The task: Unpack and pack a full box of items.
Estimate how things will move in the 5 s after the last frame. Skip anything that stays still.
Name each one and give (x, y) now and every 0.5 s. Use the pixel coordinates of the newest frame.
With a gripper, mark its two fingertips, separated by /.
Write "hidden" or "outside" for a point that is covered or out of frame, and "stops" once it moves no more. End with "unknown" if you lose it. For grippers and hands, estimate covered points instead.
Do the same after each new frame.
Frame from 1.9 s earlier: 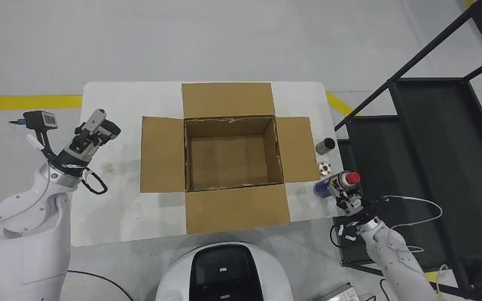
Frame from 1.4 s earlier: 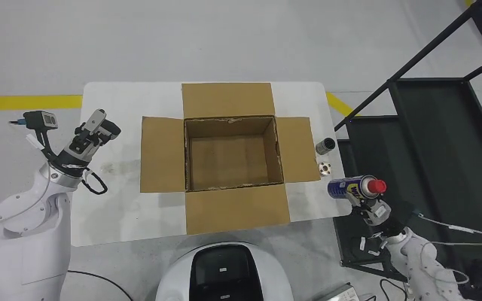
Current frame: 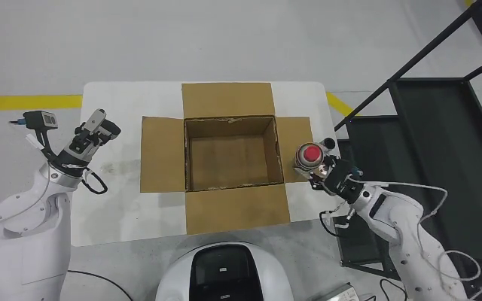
blue spray can with red cap: (309, 157) (247, 147) (244, 144) (238, 148) (235, 160) (231, 173) (227, 179) stops
robot's right gripper: (292, 169)/(305, 149) (247, 162)/(254, 140) (243, 159)/(250, 138) (242, 161)/(247, 140) (232, 174)/(232, 155) (226, 186)/(226, 153) (238, 186)/(245, 138) (280, 189)/(300, 145) (280, 188)/(300, 145) (319, 195)/(340, 163) (312, 187)/(335, 165)

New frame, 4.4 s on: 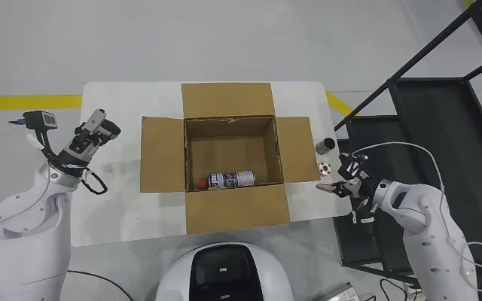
round metal flange: (325, 169) (325, 169) (325, 169) (325, 169) (325, 169) (326, 168) (330, 166) (334, 164) (313, 152) (300, 152) (272, 154)
robot's right gripper: (316, 189)/(339, 156) (313, 191)/(335, 166) (313, 183)/(337, 165) (313, 181)/(339, 163) (310, 179)/(336, 165) (309, 175)/(333, 164) (317, 168)/(326, 165) (324, 165)/(334, 159) (302, 157)/(312, 146) (284, 159)/(293, 148) (257, 160)/(264, 146)

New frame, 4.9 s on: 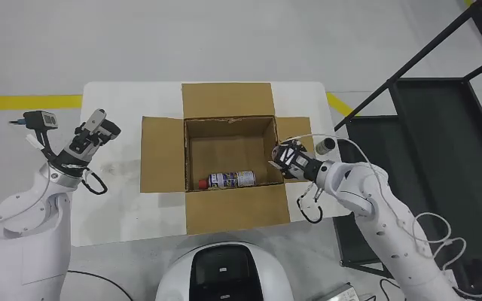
round metal flange: (279, 154) (255, 154) (239, 155) stops
robot's right gripper: (268, 162)/(276, 149) (237, 162)/(241, 148) (233, 160)/(237, 148) (234, 161)/(239, 149) (230, 170)/(240, 137) (246, 187)/(253, 141) (299, 170)/(317, 134) (301, 169)/(321, 135) (325, 148)/(351, 134) (320, 146)/(347, 139) (313, 145)/(339, 139)

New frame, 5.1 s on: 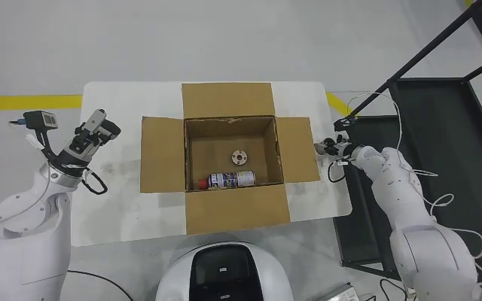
hollow metal cylinder: (325, 146) (326, 144) (334, 120) (285, 132) (266, 136) (259, 138) (223, 145) (221, 150) stops
robot's right gripper: (312, 146)/(337, 139) (318, 142)/(327, 139) (326, 121)/(336, 115) (274, 139)/(281, 125) (258, 144)/(265, 131) (253, 146)/(259, 132) (215, 153)/(218, 140) (214, 156)/(216, 144) (215, 157)/(218, 146) (214, 167)/(220, 133) (220, 172)/(222, 130)

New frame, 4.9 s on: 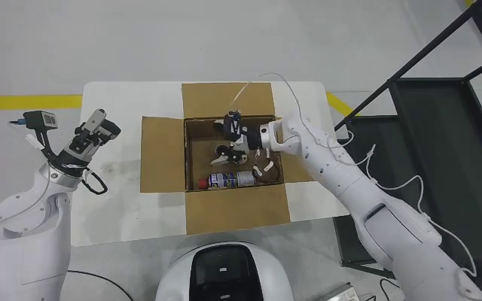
robot's left gripper: (115, 119)/(101, 112) (116, 124)/(113, 116) (143, 133)/(142, 120) (163, 134)/(158, 122) (179, 126)/(176, 121) (203, 133)/(210, 128) (196, 130)/(213, 130) (194, 132)/(210, 131) (183, 113)/(191, 108) (175, 94)/(184, 83) (176, 98)/(188, 88)
robot's right gripper: (213, 168)/(214, 127) (262, 177)/(269, 140) (271, 173)/(280, 138) (288, 159)/(300, 133) (329, 142)/(333, 142) (316, 148)/(316, 149) (308, 152)/(291, 148) (264, 172)/(266, 159) (273, 173)/(269, 153) (298, 184)/(297, 177) (298, 183)/(296, 177)

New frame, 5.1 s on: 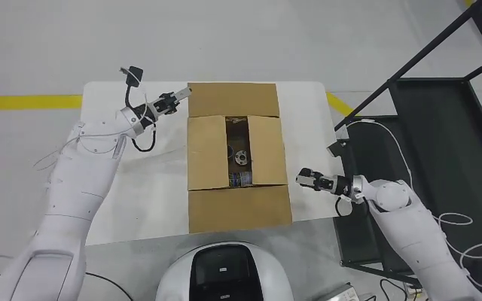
robot's left gripper: (176, 100)/(191, 90) (180, 101)/(196, 87) (192, 96)/(204, 82) (196, 91)/(200, 83) (207, 108)/(210, 109) (205, 132)/(213, 139) (199, 135)/(207, 143) (194, 131)/(195, 138) (170, 124)/(166, 131) stops
robot's right gripper: (297, 180)/(297, 175) (292, 200)/(298, 199) (289, 213)/(289, 214) (301, 195)/(283, 208) (304, 170)/(279, 183) (289, 155)/(277, 159) (275, 141)/(274, 148) (268, 138)/(272, 146) (262, 140)/(271, 148) stops

